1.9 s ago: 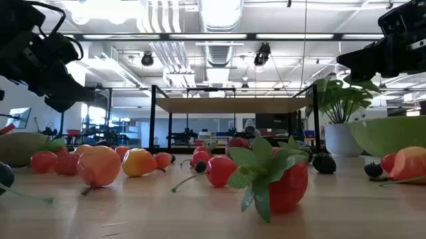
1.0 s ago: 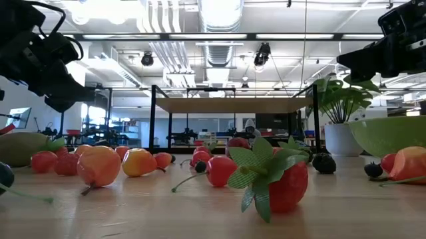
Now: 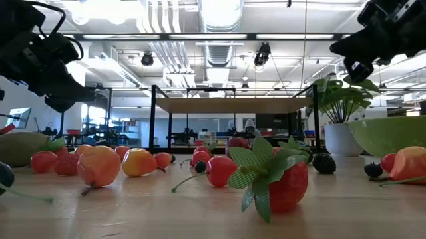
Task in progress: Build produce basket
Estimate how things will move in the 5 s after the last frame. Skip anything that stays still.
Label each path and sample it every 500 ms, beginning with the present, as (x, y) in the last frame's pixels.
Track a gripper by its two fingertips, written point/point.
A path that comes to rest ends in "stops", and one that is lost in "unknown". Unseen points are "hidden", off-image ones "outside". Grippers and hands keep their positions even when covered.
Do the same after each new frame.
green colander: (401, 138) (401, 138) (401, 138) (401, 138) (401, 138) (401, 138) (401, 138) (401, 137) (368, 105) (302, 57) (273, 52)
robot's right gripper: (330, 50)/(330, 50) (346, 82)/(346, 82) (386, 78)/(386, 78) (393, 64)/(393, 64) (407, 99)/(406, 100) (403, 113)/(402, 113) (409, 131)/(408, 129) (409, 130)/(409, 130) (365, 86)/(365, 87) (295, 29)/(295, 29) (271, 38)/(271, 38)

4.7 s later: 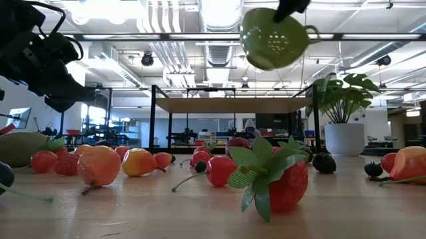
green colander: (275, 39) (271, 61) (268, 83) stops
robot's right gripper: (275, 23)/(275, 23) (273, 53)/(273, 53) (275, 76)/(275, 76) (270, 76)/(270, 76) (273, 80)/(273, 80) (275, 76)/(272, 77) (280, 46)/(275, 49) (299, 10)/(295, 18) (356, 4)/(351, 10) outside outside

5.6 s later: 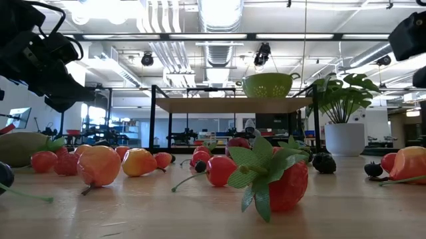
orange-red toy fruit: hidden hidden hidden hidden hidden hidden (321, 65) (265, 39) hidden hidden hidden
robot's right gripper: outside outside outside outside outside (420, 112)/(406, 116) (306, 64)/(305, 69) (260, 42)/(263, 46) (262, 73)/(266, 74) (264, 86)/(268, 87) (266, 88)/(271, 89)

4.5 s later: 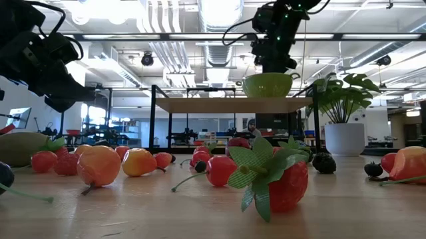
robot's right gripper: (264, 86)/(268, 87) (266, 88)/(271, 89) (267, 76)/(273, 78) (273, 50)/(276, 54) (301, 74)/(300, 76) (307, 116)/(307, 117) (305, 129)/(303, 131) (303, 134)/(300, 136) (305, 149)/(302, 149) (310, 165)/(306, 164) (305, 164)/(303, 163)

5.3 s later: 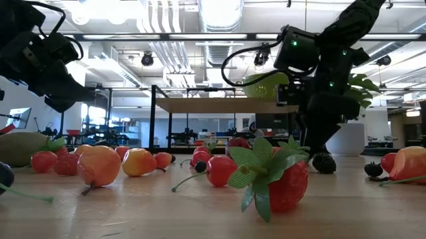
dark toy berry: (304, 155) (268, 98) (252, 54) hidden hidden hidden hidden hidden hidden hidden hidden
robot's right gripper: (302, 160)/(300, 160) (267, 99)/(264, 101) (251, 58)/(251, 59) (261, 70)/(263, 71) (265, 87)/(268, 87) (266, 87)/(270, 87) (265, 60)/(268, 62) (280, 55)/(280, 58) (308, 101)/(307, 102) (303, 131)/(299, 132) (297, 138)/(293, 139)

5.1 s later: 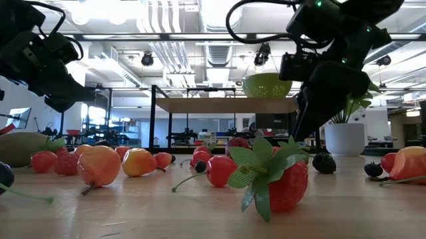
robot's right gripper: (297, 141)/(294, 142) (297, 152)/(295, 150) (297, 155)/(295, 154) (299, 166)/(297, 164) (298, 169)/(296, 167) (298, 168)/(297, 167) (275, 121)/(273, 122) (252, 55)/(253, 57) (258, 67)/(261, 68) (262, 86)/(266, 86) (263, 76)/(269, 77)

